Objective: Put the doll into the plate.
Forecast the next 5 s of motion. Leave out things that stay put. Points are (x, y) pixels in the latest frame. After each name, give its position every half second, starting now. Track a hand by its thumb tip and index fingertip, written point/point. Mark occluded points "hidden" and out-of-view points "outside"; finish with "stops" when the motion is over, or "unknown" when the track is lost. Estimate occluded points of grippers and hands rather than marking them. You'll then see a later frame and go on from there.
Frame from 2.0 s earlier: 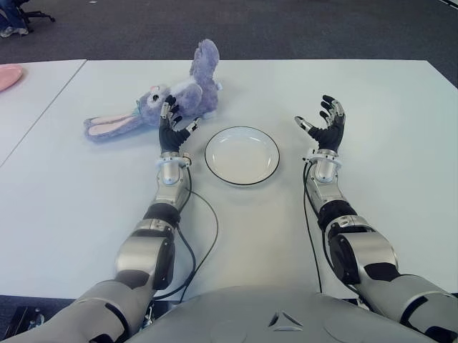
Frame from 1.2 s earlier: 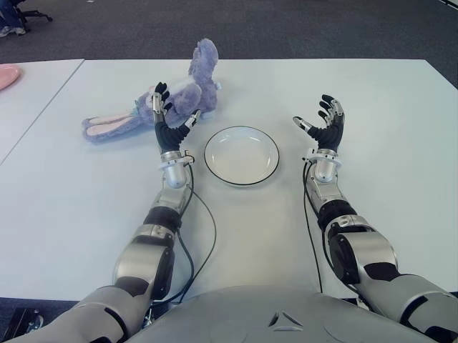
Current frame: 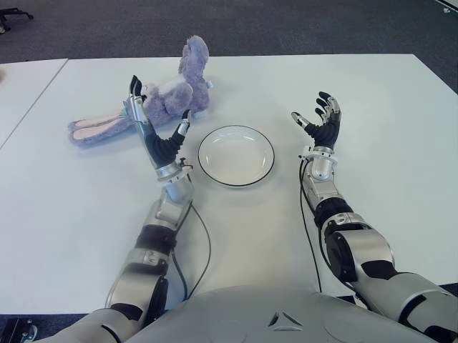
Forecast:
purple plush rabbit: (161, 99) (161, 99) (161, 99) (161, 99) (161, 99) (161, 99) (162, 99) (164, 96) (167, 94) (171, 94) (177, 94)
left robot hand: (189, 110)/(137, 78) (179, 122)/(148, 86) (159, 127)/(146, 92) (149, 131)/(142, 95) (147, 136)/(140, 100) (143, 133)/(139, 95) (139, 125)/(135, 85) (142, 117)/(136, 79) (145, 116)/(140, 80) (155, 118)/(148, 86) (171, 119)/(159, 92)
right robot hand: (292, 113)/(318, 92) (291, 113)/(319, 91) (291, 113)/(320, 91) (291, 114)/(319, 91) (291, 115)/(321, 91) (290, 117)/(320, 91) (289, 117)/(318, 92) (290, 117)/(318, 92) (291, 116)/(317, 93) (297, 114)/(317, 95) (305, 111)/(317, 97)

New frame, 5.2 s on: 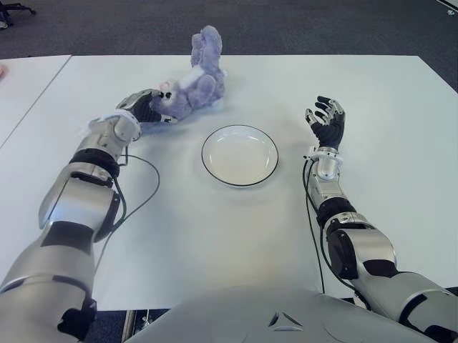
purple plush rabbit: (179, 94) (179, 93) (178, 92) (175, 90) (174, 88) (172, 86) (172, 86) (175, 87) (179, 89) (189, 102) (202, 119)
left robot hand: (177, 120)/(163, 94) (174, 117)/(163, 97) (170, 113)/(161, 101) (163, 109)/(158, 103) (158, 108)/(155, 101) (158, 107)/(154, 101) (159, 107)/(155, 101) (164, 117)/(159, 104) (172, 135)/(167, 110) (179, 166)/(180, 138) (190, 200)/(197, 168)

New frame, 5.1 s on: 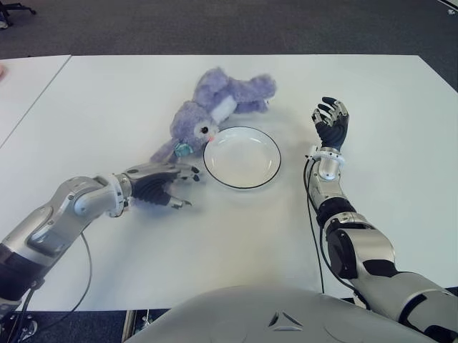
left robot hand: (191, 205)/(199, 171) (189, 214)/(201, 176) (183, 209)/(197, 170) (173, 171)/(179, 132) (163, 132)/(161, 93) (154, 99)/(146, 59) (181, 105)/(172, 64) (205, 111)/(195, 69) (209, 111)/(200, 79) (212, 113)/(203, 83) (212, 123)/(201, 86)

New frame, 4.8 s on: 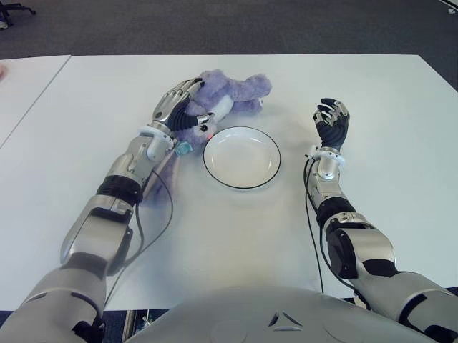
purple plush rabbit: (201, 121) (202, 126) (203, 136) (201, 136) (199, 128) (198, 116) (194, 107) (193, 106) (192, 106) (192, 111) (195, 120)
white plate with dark rim: (242, 158) (244, 159) (249, 162) stops
left robot hand: (214, 115)/(204, 83) (210, 138)/(202, 98) (208, 154)/(206, 118) (207, 143)/(201, 116) (204, 125)/(195, 107) (200, 113)/(191, 98) (194, 107)/(185, 92) (192, 105)/(184, 91) (189, 104)/(180, 90) (188, 107)/(179, 93) (191, 113)/(181, 98)

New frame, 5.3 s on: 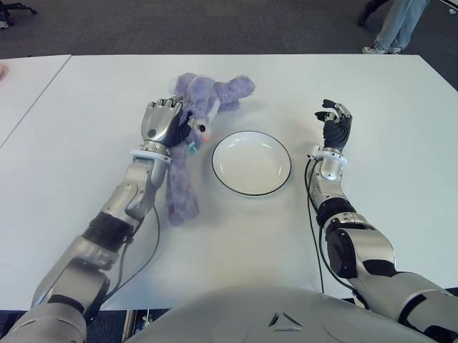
purple plush rabbit: (197, 126) (201, 131) (203, 128) (204, 126) (207, 125) (214, 125) (228, 127) (236, 134) (243, 143) (251, 149) (256, 154)
left robot hand: (193, 116)/(183, 101) (200, 118)/(192, 102) (203, 113)/(196, 97) (205, 110)/(198, 93) (210, 110)/(203, 91) (217, 109)/(213, 89) (232, 111)/(228, 90) (243, 117)/(243, 96) (253, 124)/(255, 104) (262, 129)/(265, 110) (266, 132)/(269, 114)

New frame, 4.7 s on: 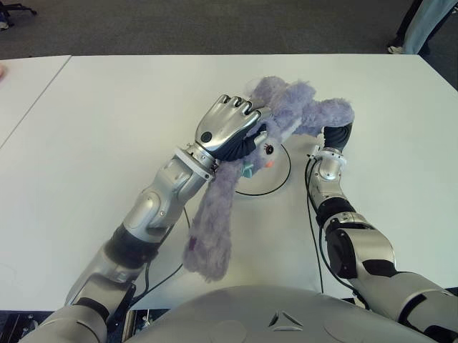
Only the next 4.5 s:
purple plush rabbit: (253, 152) (256, 155) (254, 159) (252, 161) (251, 160) (252, 161) stops
left robot hand: (266, 131)/(268, 111) (265, 134)/(267, 116) (261, 139)/(262, 121) (263, 147)/(259, 123) (266, 163)/(255, 126) (263, 172)/(259, 129) (260, 178)/(264, 129) (251, 183)/(264, 128) (208, 176)/(240, 115) (163, 149)/(191, 92)

